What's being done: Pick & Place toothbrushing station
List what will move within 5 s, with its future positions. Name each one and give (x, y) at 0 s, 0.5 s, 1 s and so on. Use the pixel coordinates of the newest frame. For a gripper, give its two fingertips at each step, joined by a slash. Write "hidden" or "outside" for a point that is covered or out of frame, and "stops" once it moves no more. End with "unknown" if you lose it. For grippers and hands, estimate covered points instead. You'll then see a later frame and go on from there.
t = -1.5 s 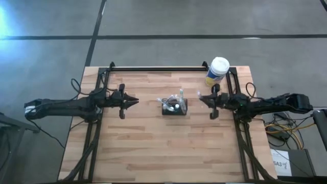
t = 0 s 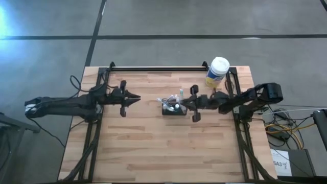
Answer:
plastic-wrapped purple toothbrush: (181, 102) (175, 102) (170, 101) (168, 101) (166, 101) stops
robot's left gripper: (140, 97)/(140, 99) (155, 91)/(155, 97) (169, 93)/(168, 101) (170, 96)/(170, 98) (167, 97)/(167, 97) (167, 97)/(167, 98) stops
robot's right gripper: (181, 102)/(181, 102) (172, 102)/(172, 101) (170, 99)/(170, 99) (170, 99)/(170, 99) (177, 100)/(177, 96) (198, 94)/(198, 91) (221, 94)/(221, 93) (215, 102)/(214, 100) (211, 103)/(211, 103) (206, 103)/(206, 103) (199, 106)/(198, 103)

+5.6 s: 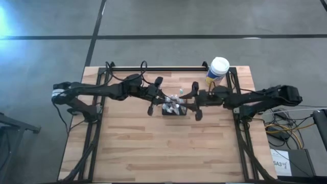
plastic-wrapped purple toothbrush: (169, 103) (170, 103) (170, 103) (170, 103) (173, 102) (182, 102) (185, 103) (181, 104) stops
robot's left gripper: (172, 100)/(172, 101) (172, 100)/(172, 101) (172, 100)/(172, 101) (172, 101)/(172, 102) (171, 99)/(170, 103) (161, 100)/(160, 106) (148, 104)/(148, 104) stops
robot's right gripper: (180, 104)/(180, 98) (173, 104)/(173, 99) (167, 104)/(166, 99) (169, 103)/(168, 103) (171, 102)/(171, 102) (181, 101)/(181, 101) (184, 100)/(184, 100) (179, 102)/(179, 102) (183, 104)/(183, 104) (182, 105)/(182, 105) (182, 107)/(182, 105)

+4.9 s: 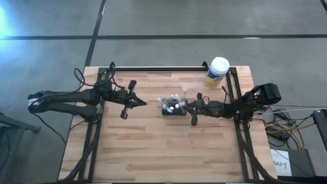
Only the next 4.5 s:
robot's left gripper: (146, 103)/(146, 103) (146, 102)/(145, 104) (138, 103)/(138, 103) (130, 99)/(130, 100) (128, 98)/(128, 98) (130, 104)/(130, 104) stops
robot's right gripper: (182, 106)/(182, 105) (182, 106)/(184, 101) (193, 103)/(193, 98) (207, 100)/(207, 100) (211, 101)/(211, 101) (207, 104)/(207, 104) stops

